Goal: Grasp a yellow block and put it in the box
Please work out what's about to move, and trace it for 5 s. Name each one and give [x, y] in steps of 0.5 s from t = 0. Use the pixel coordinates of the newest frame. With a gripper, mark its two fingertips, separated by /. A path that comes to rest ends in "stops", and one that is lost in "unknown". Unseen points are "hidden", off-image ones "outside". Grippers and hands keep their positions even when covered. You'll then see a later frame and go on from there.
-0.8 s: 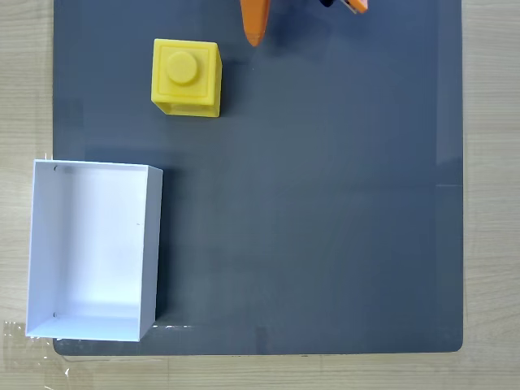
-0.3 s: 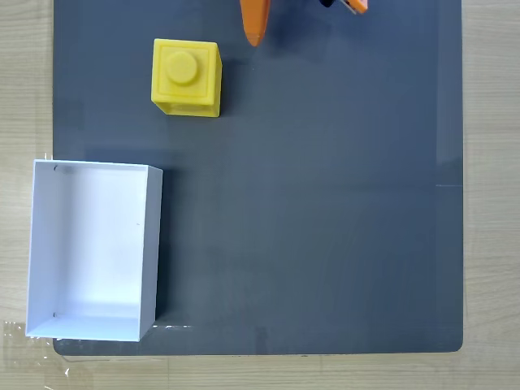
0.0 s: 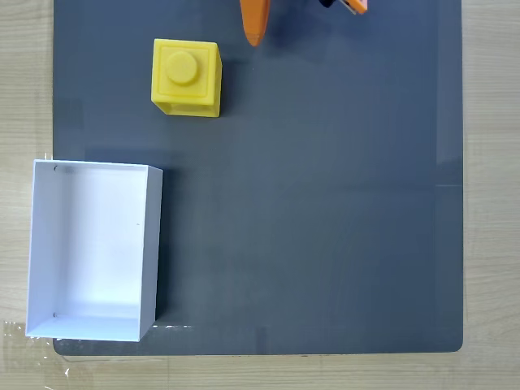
yellow block: [187, 78] [187, 78] [187, 78] [187, 78] [187, 78] [187, 78] [187, 78] [186, 77] [189, 81] [222, 114] [122, 207]
gripper: [263, 39]/[263, 37] [262, 75]/[262, 71] [260, 73]/[260, 69] [191, 54]/[192, 49] [193, 30]/outside [201, 27]/outside [212, 28]/outside [208, 49]/outside [207, 52]/[194, 12] [244, 69]/[222, 29] [172, 179]/[169, 139]

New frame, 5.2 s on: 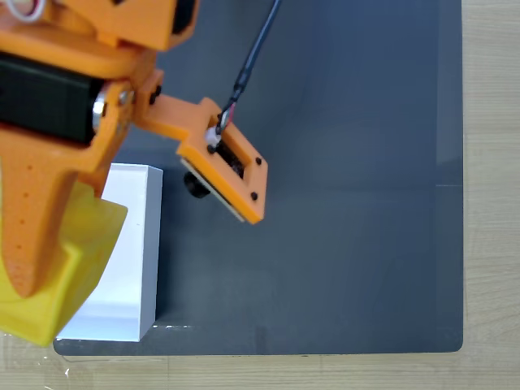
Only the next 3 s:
yellow block: [42, 257] [61, 252] [79, 255] [96, 263] [103, 266] stops
gripper: [85, 215]/[101, 176] [79, 230]/[96, 194] [112, 222]/[122, 188] [106, 226]/[119, 174] [84, 218]/[104, 162] [181, 71]/[181, 68] [242, 55]/[242, 53]

